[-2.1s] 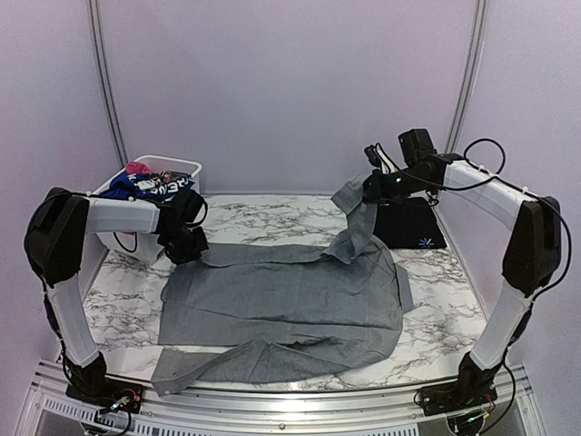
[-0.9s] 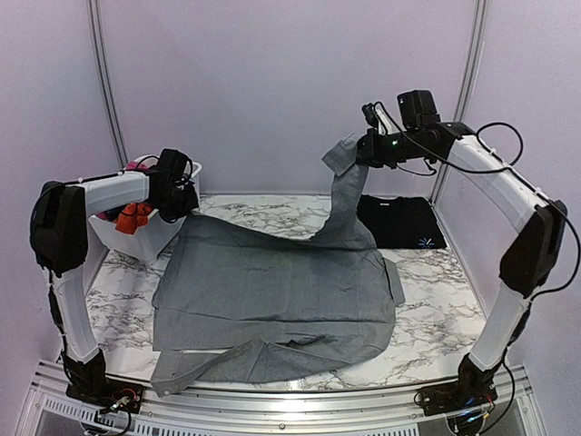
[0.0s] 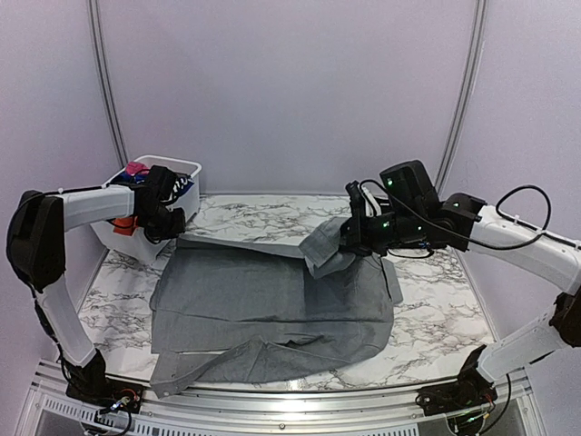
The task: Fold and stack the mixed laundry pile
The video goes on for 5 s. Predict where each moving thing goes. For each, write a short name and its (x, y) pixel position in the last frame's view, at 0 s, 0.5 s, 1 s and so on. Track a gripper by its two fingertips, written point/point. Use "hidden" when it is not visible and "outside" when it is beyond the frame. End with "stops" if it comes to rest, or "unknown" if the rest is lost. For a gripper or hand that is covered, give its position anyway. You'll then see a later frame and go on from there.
robot's left gripper: (176, 234)/(176, 234) (170, 245)/(170, 245) (169, 267)/(176, 268) (166, 233)/(198, 233) (194, 235)/(224, 238) (221, 270)/(249, 270) (226, 269)/(255, 264) (239, 261)/(247, 260) (232, 261)/(249, 261) (229, 264)/(248, 265) (230, 265)/(248, 266)
robot's right gripper: (329, 243)/(329, 243) (326, 272)/(326, 272) (328, 281)/(328, 281) (305, 273)/(306, 273) (302, 238)/(319, 243) (306, 256)/(319, 258) (293, 284)/(303, 280) (317, 264)/(317, 264) (301, 280)/(310, 275) (302, 277)/(309, 271) (301, 287)/(304, 284)

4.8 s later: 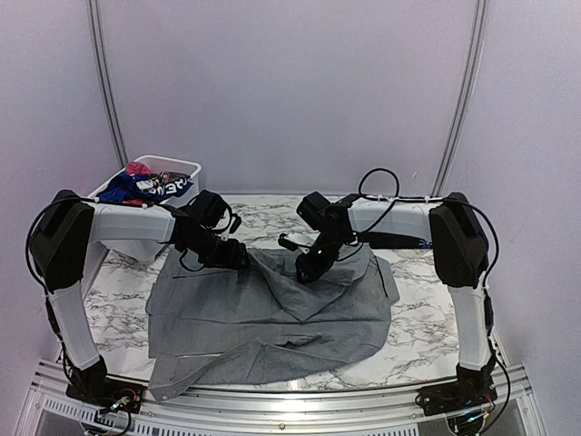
robot's left gripper: (229, 264)/(248, 265) (235, 262)/(235, 262) (241, 278)/(242, 279) (243, 271)/(256, 299) (187, 256)/(219, 275) (161, 254)/(197, 258) (154, 258)/(190, 261) (192, 273)/(214, 301) (230, 289)/(239, 322) (261, 287)/(261, 287) (276, 257)/(276, 257)
robot's right gripper: (300, 283)/(306, 278) (313, 272)/(313, 272) (346, 307)/(347, 307) (325, 282)/(335, 276) (265, 318)/(273, 311) (235, 343)/(248, 333) (249, 320)/(250, 320) (260, 300)/(260, 300) (266, 291)/(266, 291) (271, 289)/(272, 276) (324, 213)/(336, 208)

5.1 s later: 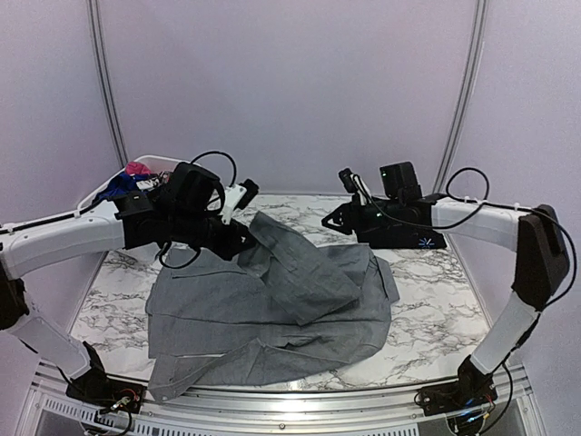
grey long-sleeved shirt: (269, 306) (268, 307) (268, 310) (269, 311) (269, 311) (273, 304) (276, 299) (276, 298) (277, 298) (276, 296) (273, 284)
robot's left gripper: (256, 244)/(256, 244) (209, 247)/(209, 247) (191, 263)/(191, 263) (183, 273)/(191, 275) (191, 262)/(210, 269) (195, 285)/(212, 292) (203, 258)/(233, 266) (234, 316)/(260, 335) (282, 352)/(285, 357) (291, 343)/(291, 343) (266, 286)/(266, 286)
robot's right gripper: (322, 223)/(333, 221) (329, 271)/(333, 270) (334, 263)/(343, 262) (339, 241)/(349, 240) (330, 260)/(339, 259) (337, 267)/(345, 266) (333, 234)/(342, 234) (367, 290)/(377, 292) (381, 293)/(399, 304) (381, 309)/(395, 321) (379, 276)/(395, 289)

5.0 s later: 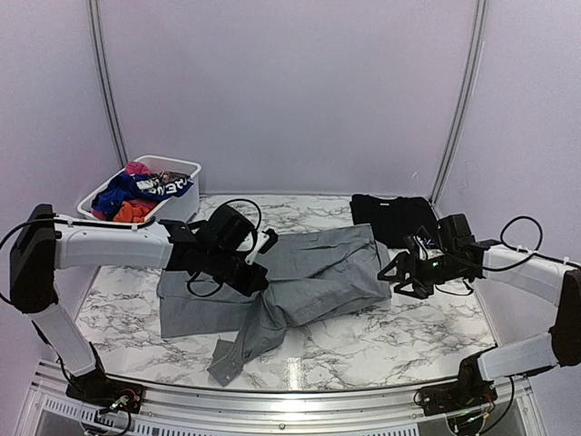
grey long-sleeved shirt: (273, 283) (275, 290) (277, 296) (277, 296) (277, 296) (277, 296) (277, 297) (279, 298) stops
robot's left gripper: (266, 286)/(266, 286) (268, 297)/(268, 297) (301, 349)/(302, 351) (287, 345)/(290, 352) (287, 348)/(291, 357) (265, 321)/(275, 334) (198, 296)/(221, 293) (156, 335)/(167, 324) (146, 338)/(157, 330) (154, 337)/(165, 331) (165, 333)/(165, 333)
robot's right gripper: (379, 276)/(395, 289) (378, 293)/(391, 311) (382, 277)/(395, 290) (381, 307)/(394, 322) (361, 301)/(370, 313) (363, 303)/(365, 309) (368, 304)/(368, 304) (378, 321)/(378, 321) (379, 326)/(379, 326) stops

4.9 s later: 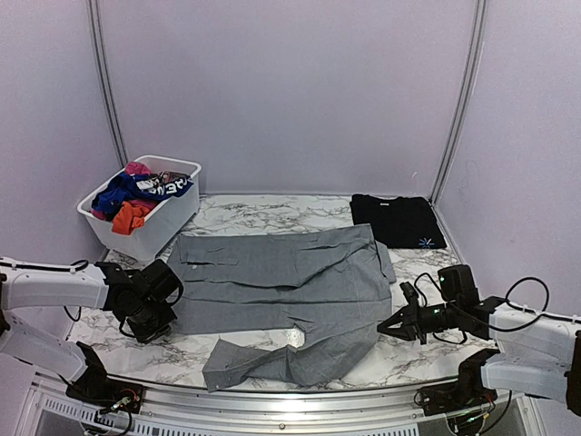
robot's left gripper: (165, 332)/(165, 332) (158, 344)/(158, 344) (154, 315)/(154, 315) (153, 295)/(153, 295) (161, 286)/(161, 286) (159, 277)/(165, 274) (165, 278)/(184, 271) (172, 303)/(194, 299) (214, 318)/(238, 338) (281, 342)/(292, 373) (309, 352)/(312, 374)
robot's right gripper: (378, 328)/(378, 328) (384, 331)/(384, 331) (379, 289)/(379, 289) (365, 257)/(365, 258) (362, 256)/(362, 256) (364, 257)/(364, 257) (364, 278)/(364, 278) (371, 300)/(371, 300) (369, 262)/(375, 267) (376, 266)/(384, 273) (379, 269)/(387, 277)

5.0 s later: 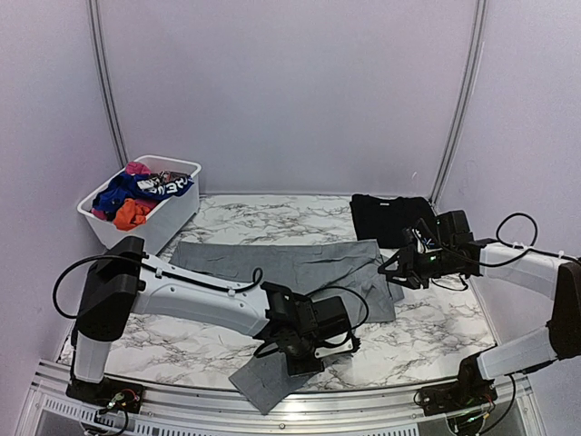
grey long-sleeved shirt: (286, 299) (285, 289) (284, 281) (284, 281) (284, 281) (284, 281) (286, 281) (285, 278) (283, 286) stops
robot's left gripper: (310, 354)/(312, 372) (333, 326)/(333, 326) (318, 230)/(318, 230) (321, 216)/(321, 216) (329, 217)/(329, 217) (319, 230)/(319, 230) (274, 238)/(301, 224) (247, 212)/(276, 222) (274, 253)/(288, 293) (300, 298)/(301, 319) (297, 286)/(297, 286)
robot's right gripper: (379, 269)/(387, 277) (378, 258)/(386, 265) (377, 241)/(389, 252) (357, 270)/(369, 277) (338, 271)/(344, 273) (354, 245)/(354, 245) (370, 207)/(370, 207) (341, 185)/(341, 185) (309, 297)/(308, 297) (314, 297)/(314, 296) (337, 277)/(350, 232)

